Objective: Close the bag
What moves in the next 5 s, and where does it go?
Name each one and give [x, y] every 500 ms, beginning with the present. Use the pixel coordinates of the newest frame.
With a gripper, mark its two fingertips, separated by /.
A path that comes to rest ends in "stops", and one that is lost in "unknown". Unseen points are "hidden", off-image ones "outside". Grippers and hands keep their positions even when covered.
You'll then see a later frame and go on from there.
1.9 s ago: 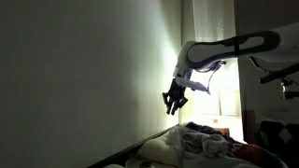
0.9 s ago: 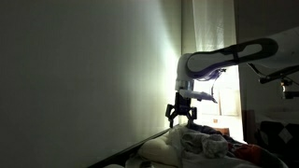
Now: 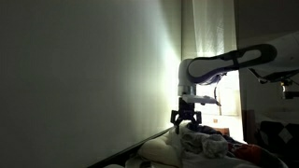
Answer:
gripper: [194, 134]/[178, 134] [189, 136]/[181, 136] [180, 131]/[180, 131] [170, 110]/[169, 110] [169, 111]/[167, 110] [185, 121]/[174, 118] [190, 119]/[174, 115] [194, 122]/[178, 118] [196, 124]/[180, 121] [200, 119]/[186, 120] [197, 117]/[184, 119]

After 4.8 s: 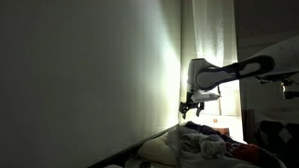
gripper: [197, 117]/[185, 119] [196, 117]/[184, 120] [186, 123]/[175, 125] [184, 125]/[174, 127] [185, 123]/[174, 125] [183, 123]/[172, 125] [185, 131]/[175, 134] [185, 129]/[175, 132] [186, 125]/[176, 128] [184, 125]/[174, 129] [180, 127]/[174, 130]

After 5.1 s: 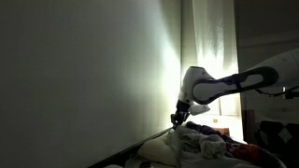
gripper: [179, 128]/[174, 130] [170, 121]/[170, 121] [164, 111]/[164, 112] [156, 120]/[156, 120] [154, 136]/[154, 136] [157, 139]/[157, 139] [161, 137]/[162, 137] [162, 136]/[162, 137] [162, 136]/[162, 137] [162, 137]/[162, 137] [161, 140]/[161, 140]

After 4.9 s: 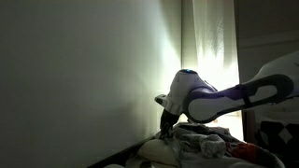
gripper: [161, 140]/[161, 140] [159, 138]/[159, 139] [145, 137]/[145, 137] [139, 138]/[140, 139] [140, 139]/[140, 140] [135, 141]/[135, 142] [135, 143]/[135, 143] [146, 152]/[147, 152] [156, 142]/[157, 142] [165, 134]/[165, 134] [173, 146]/[173, 147]

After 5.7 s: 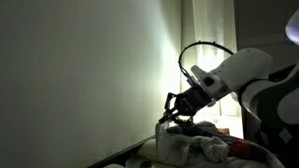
white mesh laundry bag with clothes: [214, 149] [209, 144] [209, 144] [209, 145] [209, 147] [211, 148] [212, 149] stops
gripper: [160, 121]/[160, 122] [149, 95]/[149, 95] [149, 95]/[149, 95] [150, 101]/[150, 101] [152, 117]/[152, 117] [159, 137]/[160, 137] [169, 148]/[170, 149] [191, 163]/[191, 163] [198, 154]/[198, 155] stops

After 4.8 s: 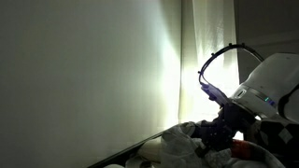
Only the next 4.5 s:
white mesh laundry bag with clothes: [214, 150] [214, 150] [214, 150] [215, 150] [217, 149] [217, 149] [215, 150] [216, 149] [220, 149] [225, 148]
gripper: [198, 154]/[198, 154] [198, 155]/[198, 155] [193, 153]/[194, 153] [199, 164]/[200, 165] outside outside [205, 161]/[206, 162] [205, 133]/[206, 133] [218, 137]/[219, 137] [229, 135]/[229, 136]

